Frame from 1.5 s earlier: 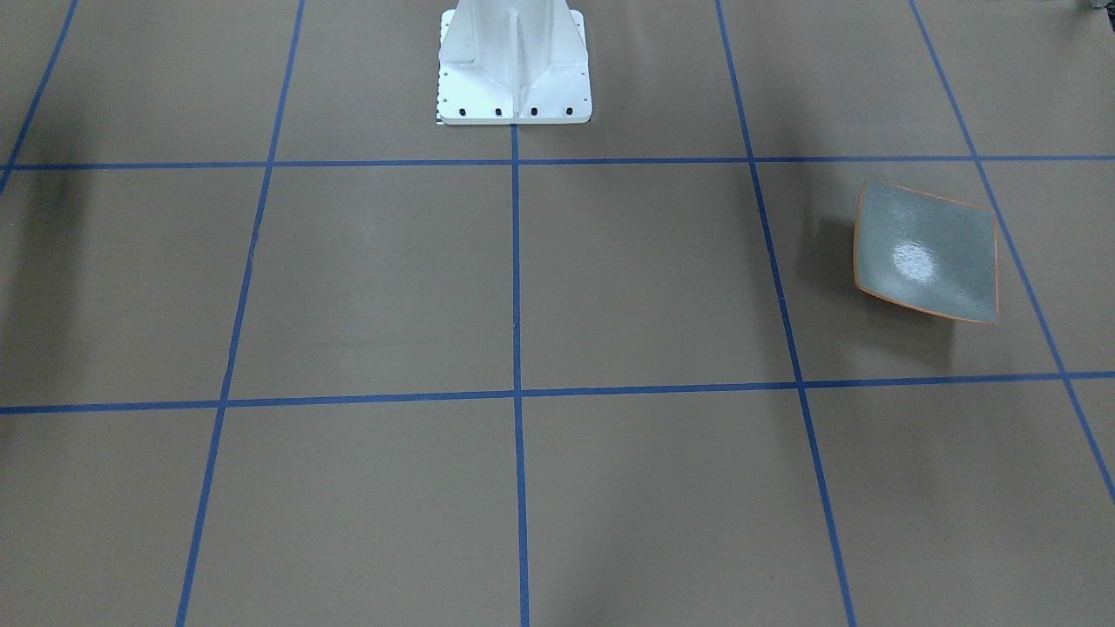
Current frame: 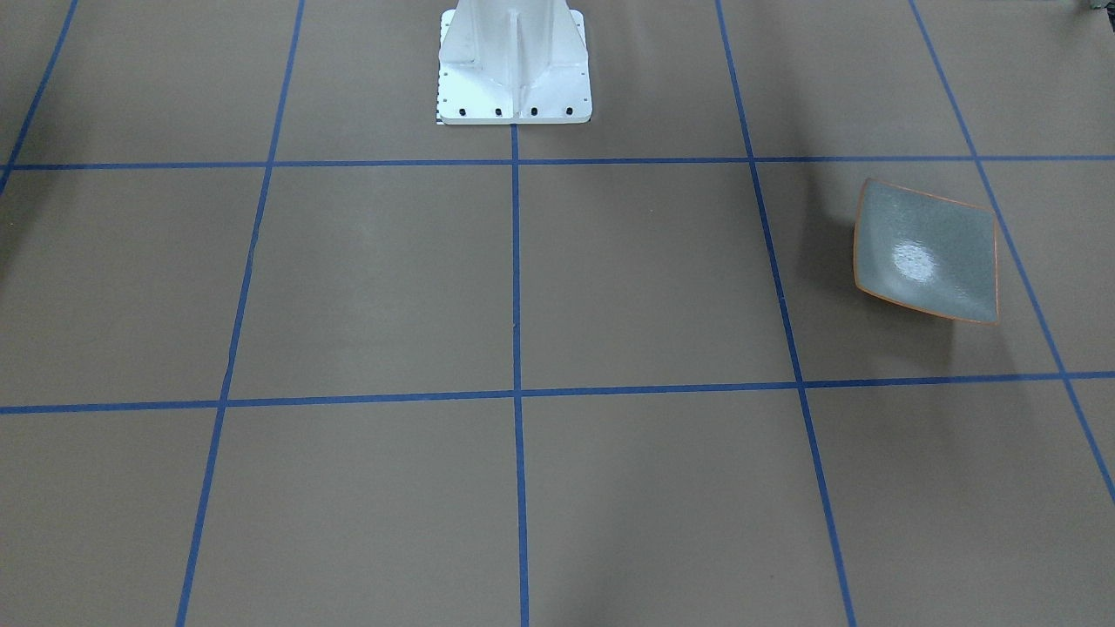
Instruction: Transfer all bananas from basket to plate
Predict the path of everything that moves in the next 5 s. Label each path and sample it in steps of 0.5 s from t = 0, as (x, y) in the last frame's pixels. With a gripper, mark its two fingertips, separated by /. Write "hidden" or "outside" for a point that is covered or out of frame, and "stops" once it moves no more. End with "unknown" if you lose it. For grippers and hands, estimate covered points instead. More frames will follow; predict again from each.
slender yellow banana: hidden hidden hidden hidden hidden hidden hidden hidden (359, 326) (428, 306) (515, 281)
robot's left gripper: outside outside outside outside outside outside outside outside outside/(1081, 239) (986, 253)/(931, 207) (849, 213)/(803, 161)
robot's right gripper: outside outside outside outside outside outside outside (201, 340)/(167, 347) (424, 304)/(394, 306) (531, 276)/(502, 277) (582, 270)/(553, 268)

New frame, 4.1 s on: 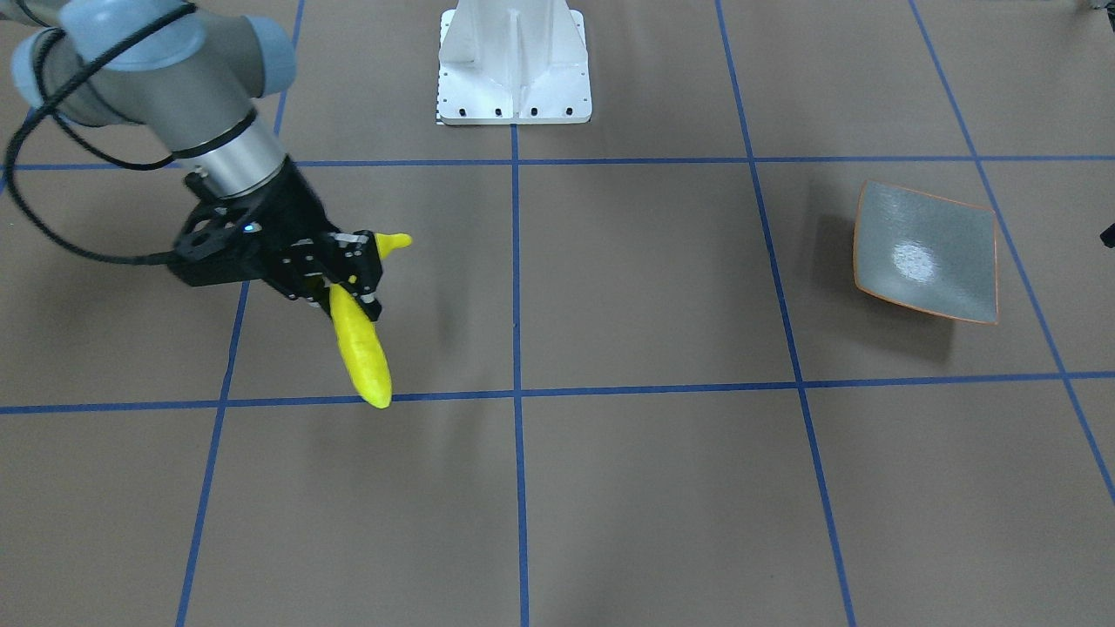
slender yellow banana: (359, 326) (446, 301) (533, 276) (601, 254) (614, 240) (624, 228) (631, 219) (637, 210) (642, 202) (645, 198) (647, 194)
robot's left gripper: outside/(1059, 234) (949, 246)/(896, 198) (836, 208)/(789, 156) (772, 194)/(727, 138) (739, 190)/(696, 132) (702, 177)/(663, 116) (688, 167)/(651, 104) (680, 164)/(646, 103) (667, 155)/(640, 105) (662, 152)/(637, 106) (652, 142)/(638, 116)
robot's right gripper: (453, 295)/(424, 297) (544, 275)/(515, 274) (590, 267)/(560, 265) (617, 247)/(586, 245) (631, 231)/(601, 230) (642, 219)/(612, 219) (649, 209)/(619, 211) (655, 197)/(624, 200) (656, 192)/(626, 195) (659, 190)/(628, 193) (661, 184)/(631, 188)

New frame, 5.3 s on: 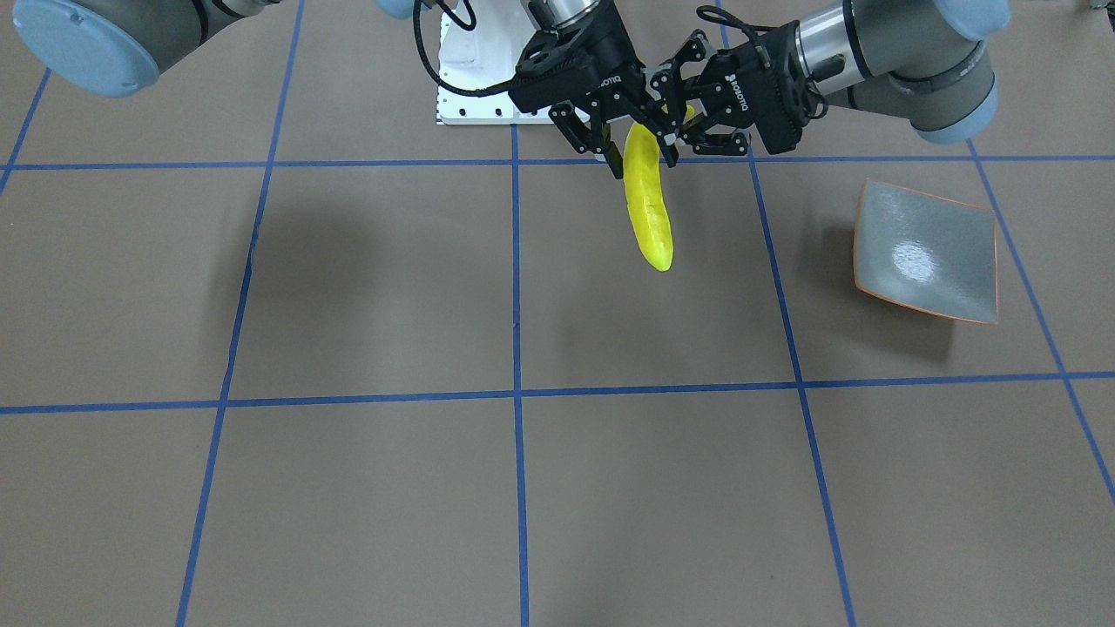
slender yellow banana: (648, 192) (720, 199) (792, 206) (867, 212) (943, 220) (969, 250) (932, 246) (901, 242) stops
robot's left gripper: (652, 141)/(639, 115) (674, 152)/(660, 128) (765, 172)/(751, 152) (868, 170)/(853, 154) (933, 190)/(916, 176) (954, 219)/(935, 207) (973, 241)/(929, 214) (1005, 252)/(956, 219) stops
robot's right gripper: (670, 168)/(625, 179) (620, 184)/(549, 203) (459, 270)/(389, 280) (296, 289)/(223, 300) (133, 290)/(51, 310) outside outside outside outside outside outside

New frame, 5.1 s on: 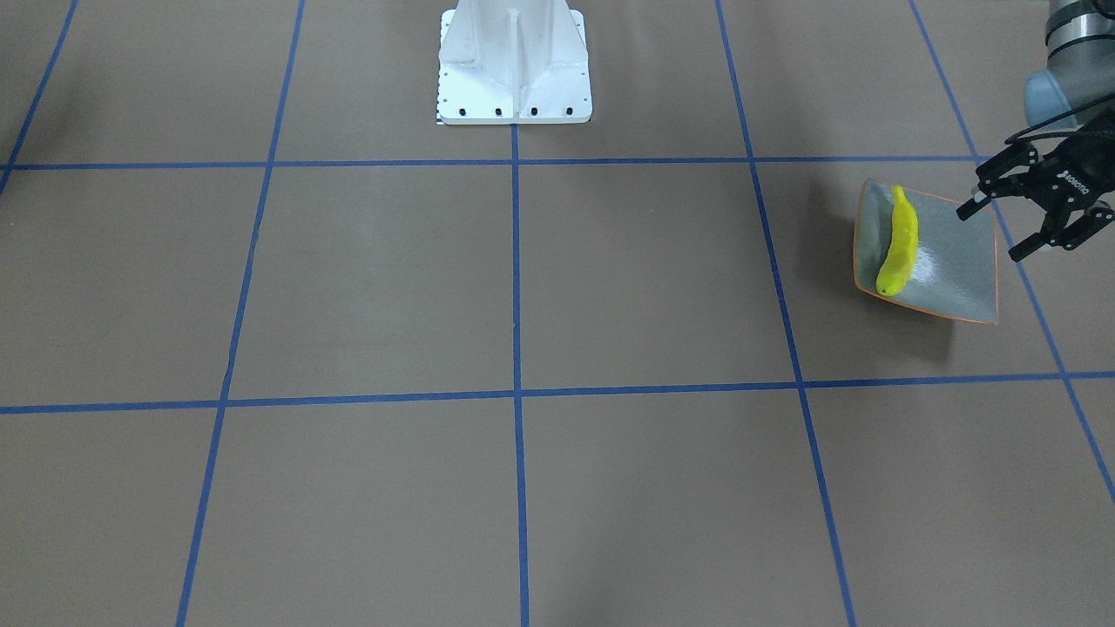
robot's left gripper: (1010, 256)/(960, 219) (1011, 258)/(961, 220) (1011, 258)/(961, 220) (1011, 258)/(961, 220) (1011, 257)/(961, 220) (1010, 256)/(960, 217) (1010, 254)/(960, 215) (1010, 255)/(960, 216) (1011, 258)/(961, 220) (1010, 260)/(960, 223) (987, 282)/(940, 246)

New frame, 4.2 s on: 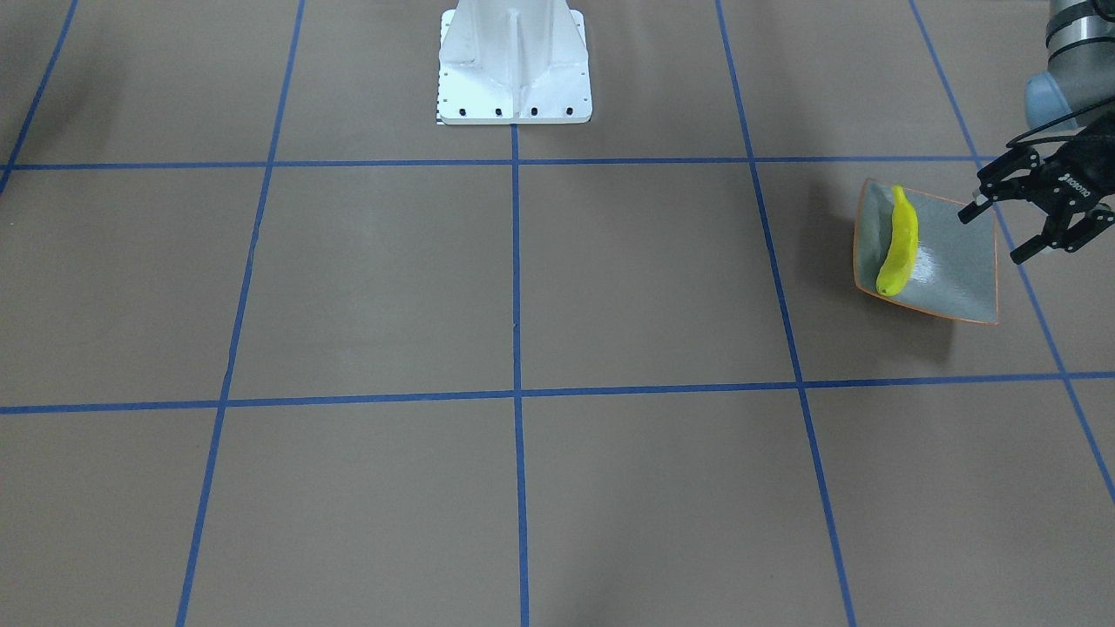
thick yellow banana: hidden hidden hidden (176, 419) (406, 360) (498, 305) (569, 262) (582, 252) (593, 241) (641, 237) (697, 235)
robot's left gripper: (1011, 259)/(962, 222) (1003, 268)/(954, 231) (967, 297)/(921, 261) (841, 312)/(802, 283) (672, 286)/(644, 268) (642, 270)/(619, 257) (616, 253)/(590, 238) (602, 242)/(574, 226) (578, 231)/(560, 219) (572, 225)/(561, 216) (618, 244)/(608, 237)
robot's right gripper: outside outside outside (200, 342)/(171, 361) (417, 286)/(389, 306) (518, 223)/(493, 245) (566, 195)/(541, 218) (583, 183)/(559, 206) (592, 176)/(568, 200) (601, 165)/(557, 205) (528, 201)/(464, 251)

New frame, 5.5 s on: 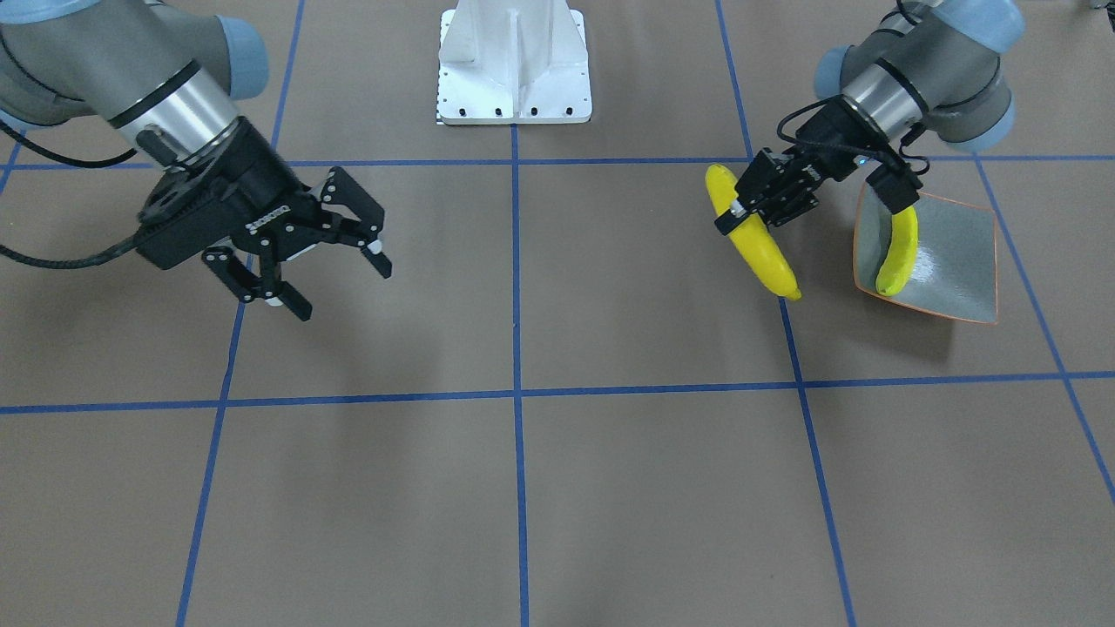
thick yellow banana: (751, 233) (839, 246) (927, 259) (983, 267) (952, 260) (932, 256) stops
robot's left gripper: (730, 239)/(718, 231) (869, 233)/(854, 226) (957, 249)/(937, 243) (976, 266)/(953, 259) (990, 260)/(934, 238) (1005, 261)/(950, 234) stops
robot's right gripper: (386, 276)/(314, 314) (209, 320)/(128, 355) (43, 316)/outside outside outside outside outside outside outside outside outside

